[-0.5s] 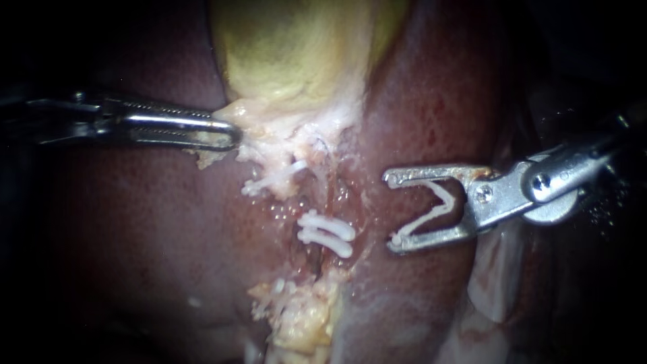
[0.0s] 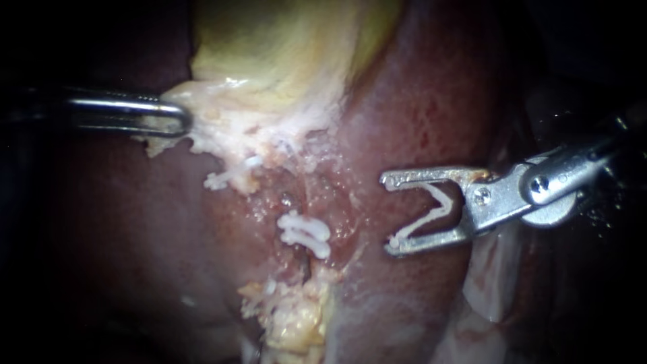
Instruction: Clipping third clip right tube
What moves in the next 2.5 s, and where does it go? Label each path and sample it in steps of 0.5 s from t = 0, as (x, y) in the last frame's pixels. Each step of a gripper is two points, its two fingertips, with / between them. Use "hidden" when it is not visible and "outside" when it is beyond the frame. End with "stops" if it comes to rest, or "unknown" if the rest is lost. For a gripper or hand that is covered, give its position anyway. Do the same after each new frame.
white surgical clip: (419, 209) (401, 201) (351, 192) (308, 187) (303, 191) (298, 195)
right gripper: (382, 179)/(386, 250) (366, 170)/(364, 240) (319, 164)/(310, 226) (284, 164)/(271, 216) (274, 170)/(264, 221) (265, 176)/(257, 225)

